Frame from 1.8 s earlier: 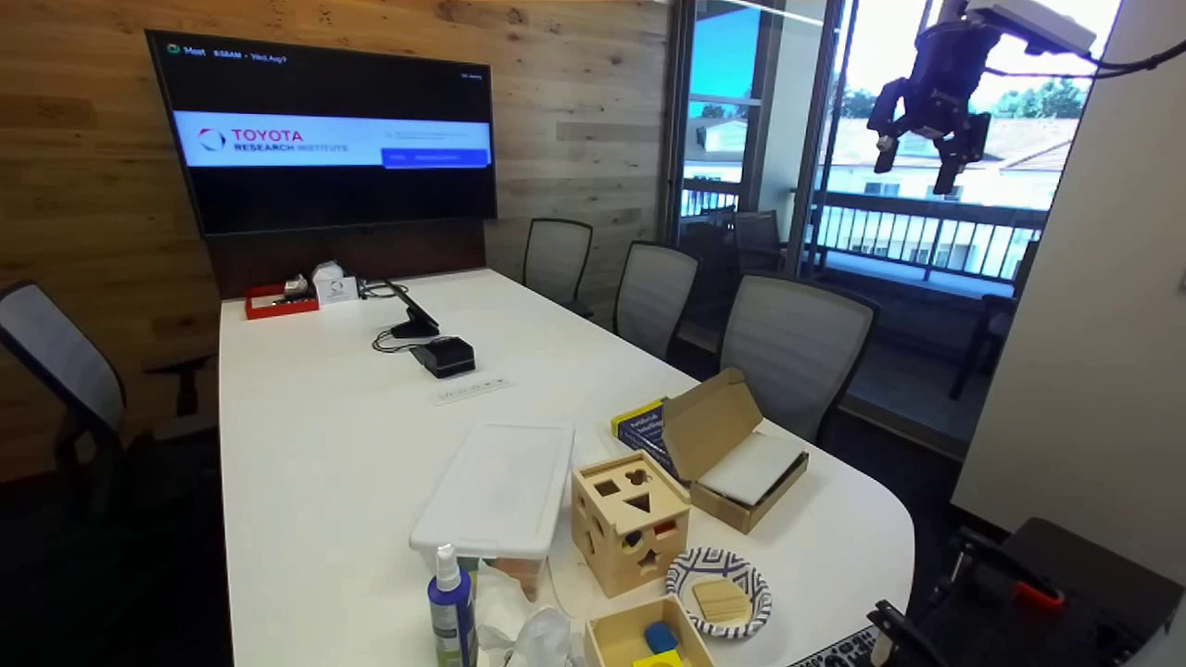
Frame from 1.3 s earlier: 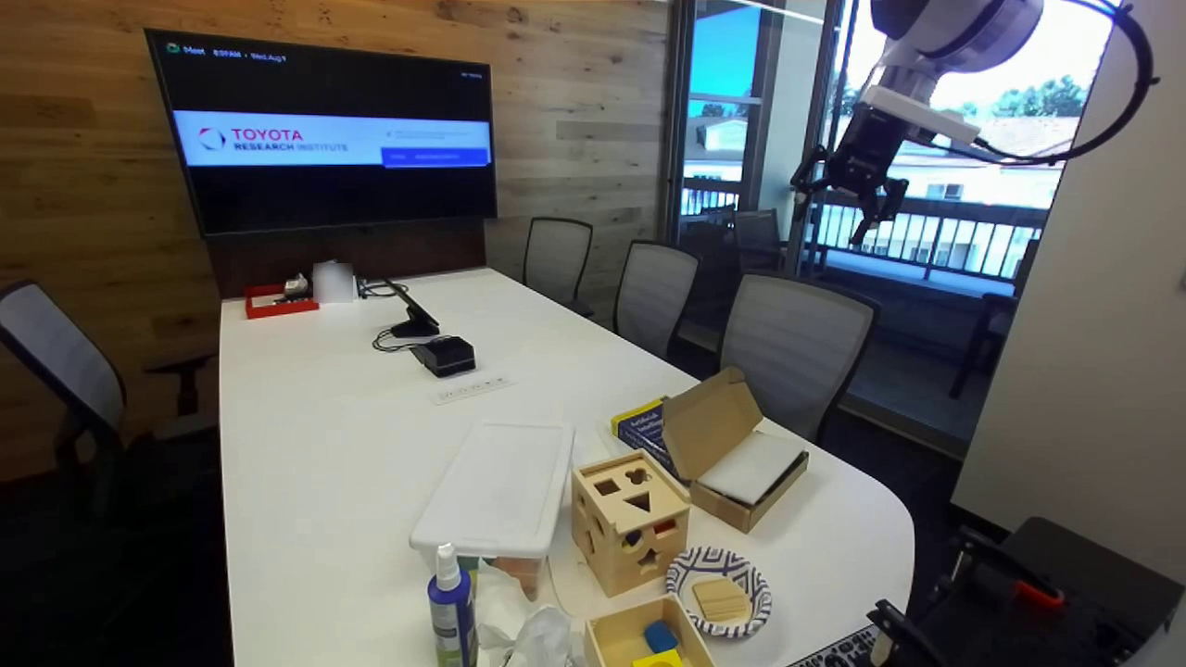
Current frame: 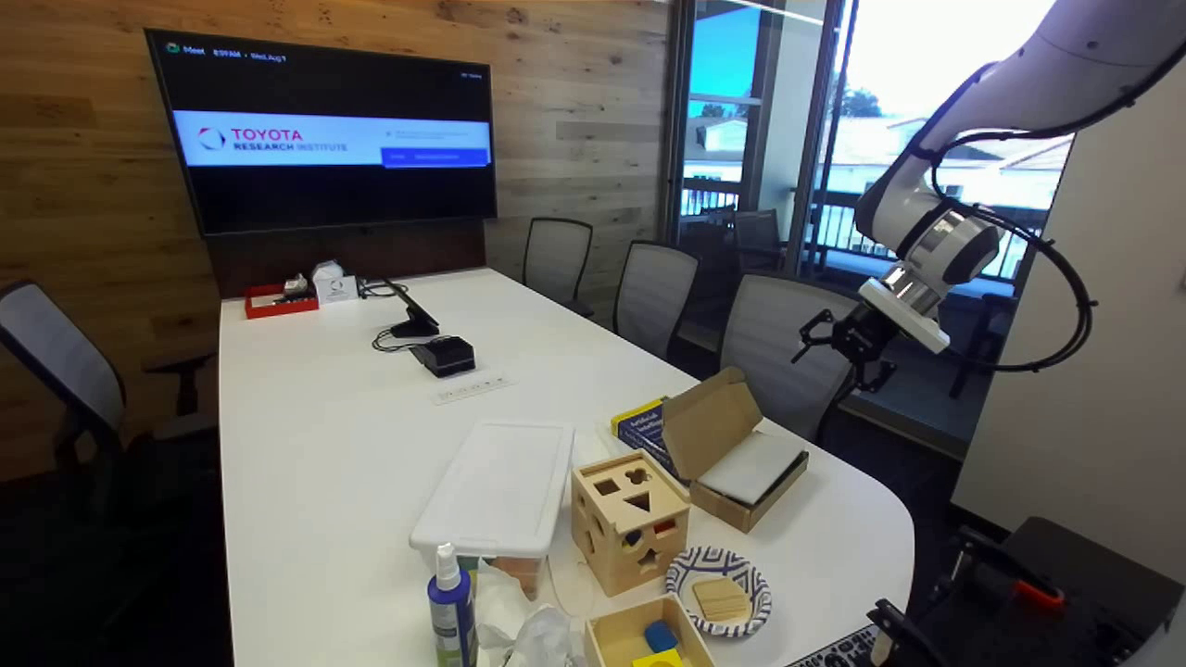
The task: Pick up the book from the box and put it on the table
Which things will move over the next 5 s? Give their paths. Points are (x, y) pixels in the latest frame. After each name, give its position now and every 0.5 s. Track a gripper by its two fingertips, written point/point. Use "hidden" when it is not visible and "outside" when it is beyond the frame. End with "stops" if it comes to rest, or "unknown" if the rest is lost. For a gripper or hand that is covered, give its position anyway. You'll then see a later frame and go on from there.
thin white book: (752, 467) (752, 467) (752, 467) (752, 467) (752, 467) (752, 467) (752, 467) (750, 464) (747, 458) (746, 442) (752, 419)
gripper: (837, 402)/(796, 367) (827, 445)/(789, 408) (823, 465)/(786, 429) (813, 465)/(776, 430) (808, 475)/(771, 442) (802, 480)/(766, 446) (792, 477)/(757, 444) (783, 475)/(755, 448) (770, 466)/(761, 457) (765, 444)/(760, 439) (764, 405)/(760, 400)

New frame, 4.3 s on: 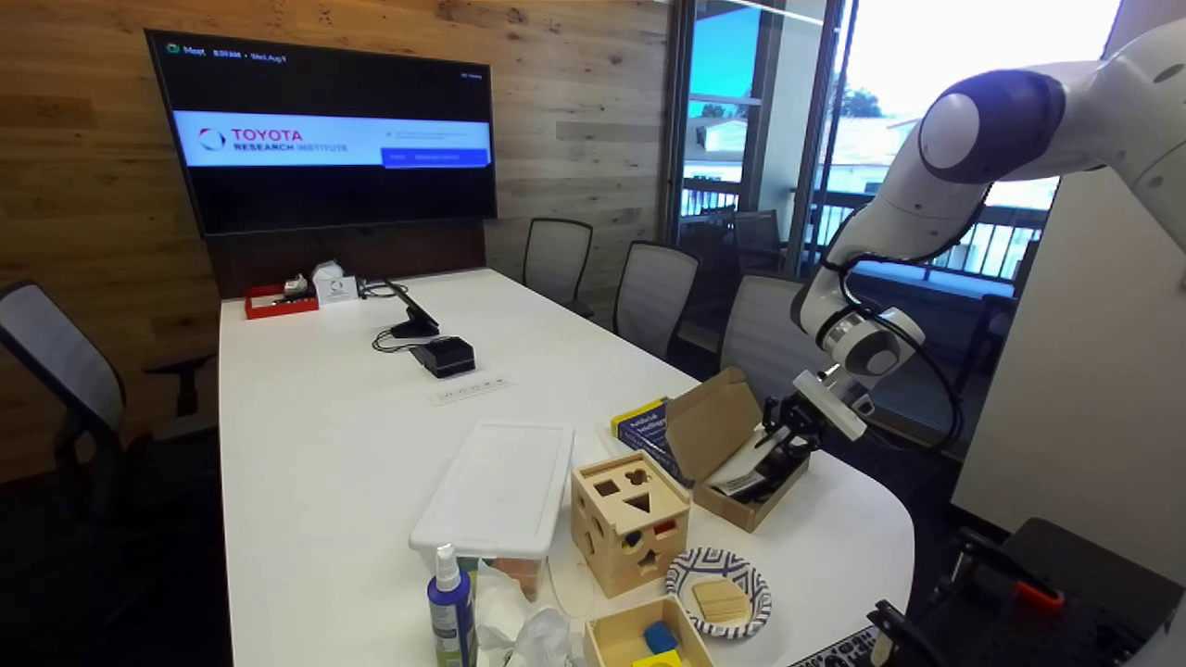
thin white book: (747, 454) (743, 417) (772, 429) (804, 443) (828, 459) (828, 492) (835, 508) (828, 511) (825, 521) stops
gripper: (765, 454)/(761, 450) (763, 415)/(759, 410) (780, 404)/(776, 400) (830, 437)/(825, 432) (850, 455)/(844, 450) (857, 483)/(851, 477) (861, 499)/(855, 493) (856, 510)/(851, 505) (876, 520)/(849, 497) (917, 526)/(867, 492) (901, 462)/(853, 430)

